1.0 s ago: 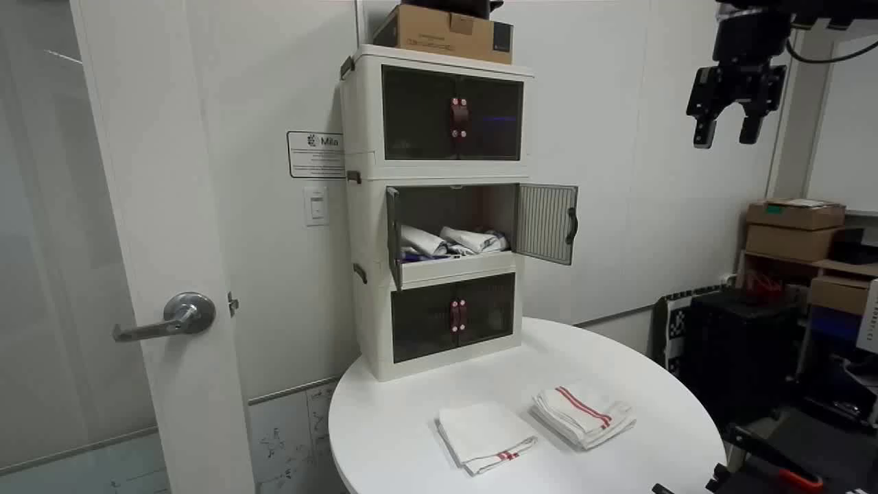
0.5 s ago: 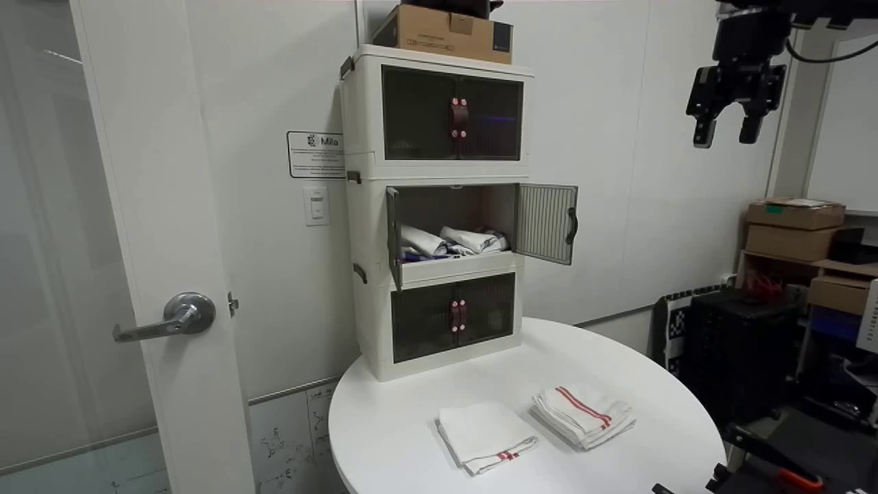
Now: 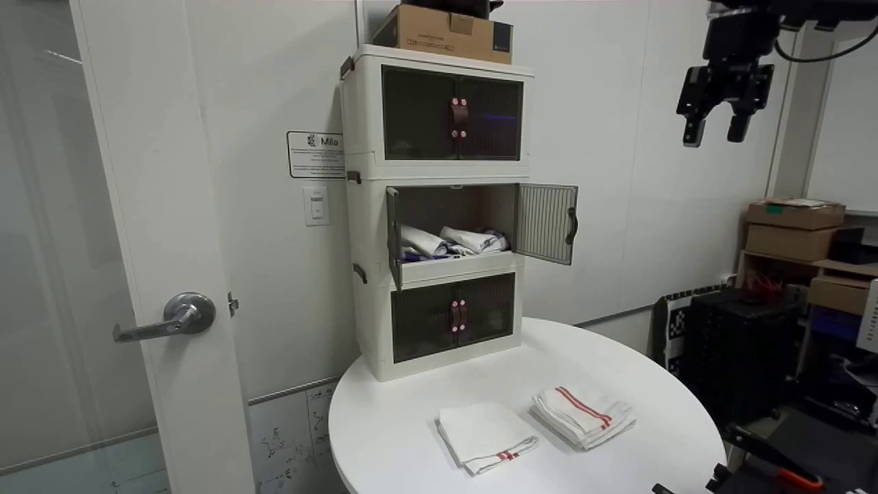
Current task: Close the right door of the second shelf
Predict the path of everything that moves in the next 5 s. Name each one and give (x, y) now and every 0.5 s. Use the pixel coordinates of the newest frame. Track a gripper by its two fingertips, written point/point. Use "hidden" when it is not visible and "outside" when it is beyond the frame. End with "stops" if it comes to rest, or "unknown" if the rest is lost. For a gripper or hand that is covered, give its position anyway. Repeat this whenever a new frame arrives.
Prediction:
translucent dark cabinet door: (547, 224) (547, 224) (547, 224) (547, 224) (547, 224) (547, 224) (546, 224) (545, 224) (521, 225) (507, 224) (491, 221)
gripper: (734, 140)/(693, 147) (643, 135)/(611, 146) (615, 150)/(586, 160) (620, 170)/(594, 180) (618, 171)/(592, 182) (598, 172)/(574, 183) (580, 186)/(558, 197) (561, 189)/(542, 199) (523, 195)/(507, 200) (503, 197)/(490, 200) (486, 197)/(473, 208)

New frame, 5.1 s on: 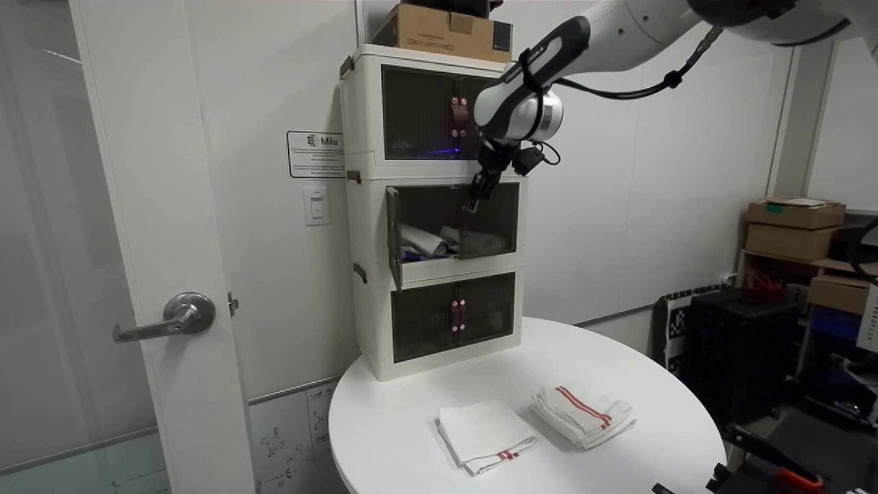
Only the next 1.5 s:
gripper: (486, 200)/(473, 211) (485, 212)/(470, 224) (512, 190)/(495, 201) (573, 169)/(551, 177)

